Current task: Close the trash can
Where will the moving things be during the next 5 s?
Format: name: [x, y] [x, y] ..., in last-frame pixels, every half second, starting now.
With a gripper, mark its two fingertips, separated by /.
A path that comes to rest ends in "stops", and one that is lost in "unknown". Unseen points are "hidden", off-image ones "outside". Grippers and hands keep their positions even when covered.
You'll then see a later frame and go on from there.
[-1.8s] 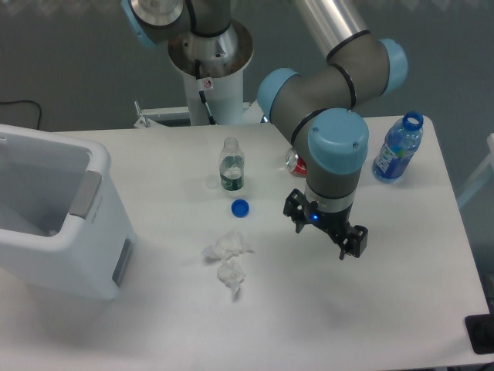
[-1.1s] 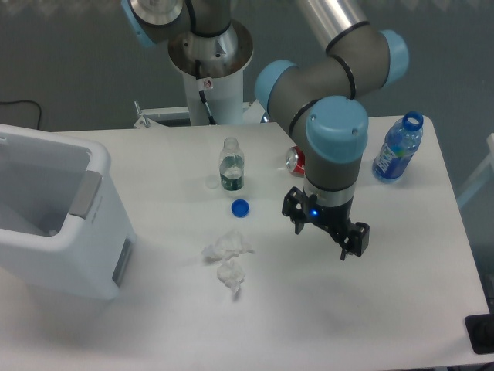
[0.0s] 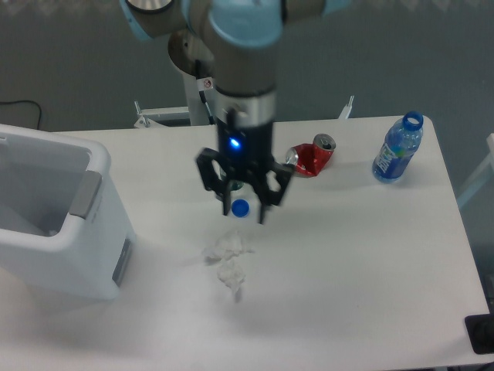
gripper: [261, 219]/[225, 210] [158, 170]/[142, 167] [47, 116]/[43, 114] outside outside outside outside outside outside outside outside

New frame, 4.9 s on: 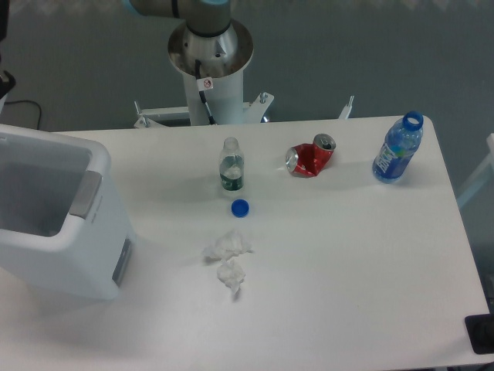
white trash can lid: [2, 102] [6, 121] [10, 142] [17, 166] [25, 179] [29, 179] [34, 181] [36, 182] stops
gripper: outside outside [5, 149]/[3, 148] [23, 165]/[21, 163] [43, 173]/[41, 172] [54, 177]/[52, 176] [62, 186]/[58, 184] [67, 188]/[63, 186] [69, 191]/[65, 190] [72, 194]/[67, 192] [92, 185]/[54, 171]

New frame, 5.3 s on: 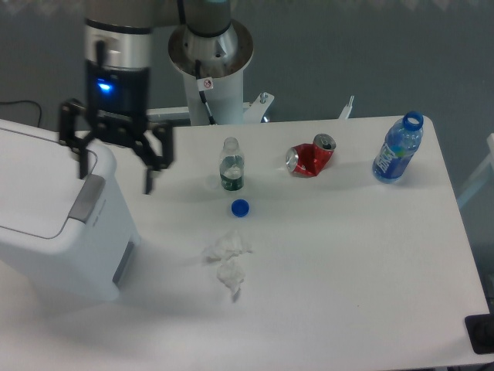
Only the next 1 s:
gripper: [151, 189]/[94, 175] [263, 221]/[208, 214] [329, 243]/[281, 233]

